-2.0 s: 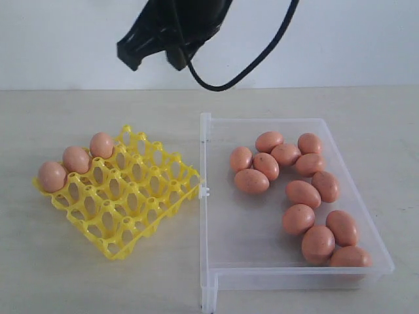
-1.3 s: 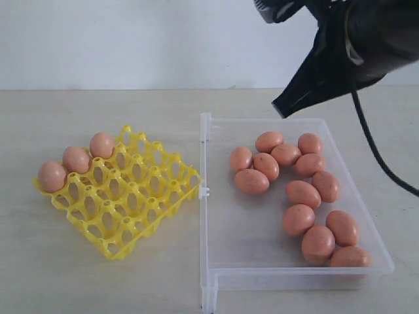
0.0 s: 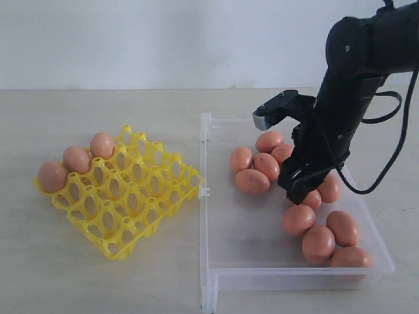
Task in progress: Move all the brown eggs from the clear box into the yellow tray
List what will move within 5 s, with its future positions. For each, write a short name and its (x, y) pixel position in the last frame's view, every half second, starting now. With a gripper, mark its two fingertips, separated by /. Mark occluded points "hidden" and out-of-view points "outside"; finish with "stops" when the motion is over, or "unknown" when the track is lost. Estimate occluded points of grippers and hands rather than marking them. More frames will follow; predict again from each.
brown egg: (303, 194) (303, 198) (292, 169) hidden (7, 26) hidden (81, 99) hidden (90, 110) hidden hidden
robot's right gripper: (293, 198)/(311, 180) (288, 208)/(304, 191) (275, 177)/(293, 166) (44, 78)/(82, 65) outside/(24, 6) (46, 73)/(78, 77) (67, 98)/(94, 98) (78, 110)/(102, 101) (81, 105)/(104, 95) (109, 107)/(132, 104) (115, 126)/(138, 123)

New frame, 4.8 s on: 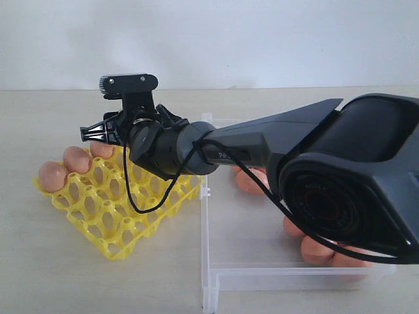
robot's right gripper: (113, 120)/(136, 117) (116, 126)/(138, 123) (114, 129)/(143, 125) (110, 115)/(140, 111) (94, 102)/(98, 102) (18, 176)/(18, 175) (144, 170)/(144, 170) (258, 107)/(258, 107) (329, 237)/(326, 229) (296, 209)/(292, 179) (295, 237)/(290, 208)

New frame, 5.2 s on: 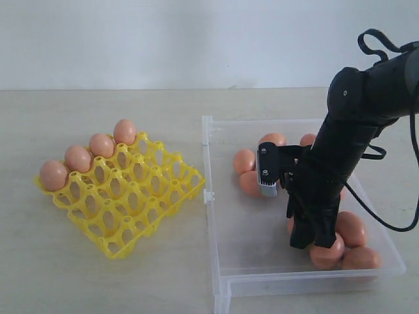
brown egg: (304, 226) (293, 209) hidden hidden hidden hidden (20, 136) hidden hidden hidden hidden
robot's right gripper: (296, 245)/(292, 220) (282, 229)/(282, 206) (228, 169)/(244, 159) outside/(23, 94) outside outside (8, 129)/(39, 122) (35, 167)/(62, 158) (40, 188)/(64, 175) (42, 189)/(66, 175) (39, 190)/(68, 174)

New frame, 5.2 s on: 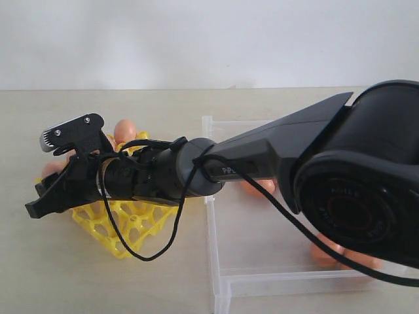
robot's right gripper: (39, 189)/(68, 174) (36, 171)/(65, 155) (78, 154)/(79, 154) (89, 200)/(89, 200) (93, 186)/(94, 186) (89, 154)/(89, 154) (261, 105)/(262, 105) (243, 111)/(244, 111) (315, 63)/(315, 63) (297, 120)/(297, 120) (289, 173)/(311, 162)

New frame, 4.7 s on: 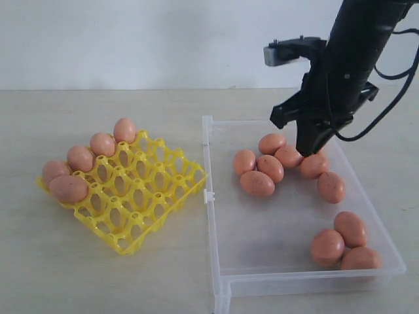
brown egg: (257, 184) (257, 184) (257, 184) hidden (215, 64) (112, 72) (62, 110) (85, 147) (94, 158) hidden hidden
robot's right gripper: (301, 147)/(305, 146) (261, 172)/(278, 156) (250, 196)/(260, 177) (230, 174)/(248, 168) (187, 68)/(219, 74) (49, 60)/(76, 74) (43, 112)/(69, 118) (69, 151)/(94, 150) (80, 164)/(104, 160) (76, 166)/(103, 161) (72, 159)/(100, 154)

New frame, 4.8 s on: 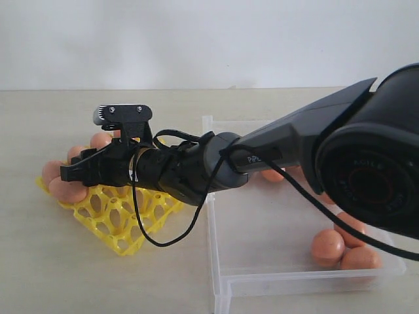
brown egg: (271, 167) (271, 167) (271, 167) (271, 167) (272, 167) (275, 169) (276, 159) (207, 133) (149, 108) hidden hidden
robot's right gripper: (75, 165)/(103, 160) (63, 113)/(91, 107) (237, 126)/(238, 126) (306, 138)/(307, 138) (262, 165)/(288, 146) (256, 175)/(276, 161) (263, 172)/(280, 161) (192, 102)/(216, 99) (122, 88)/(152, 87) (80, 113)/(108, 111) (61, 93)/(89, 92)

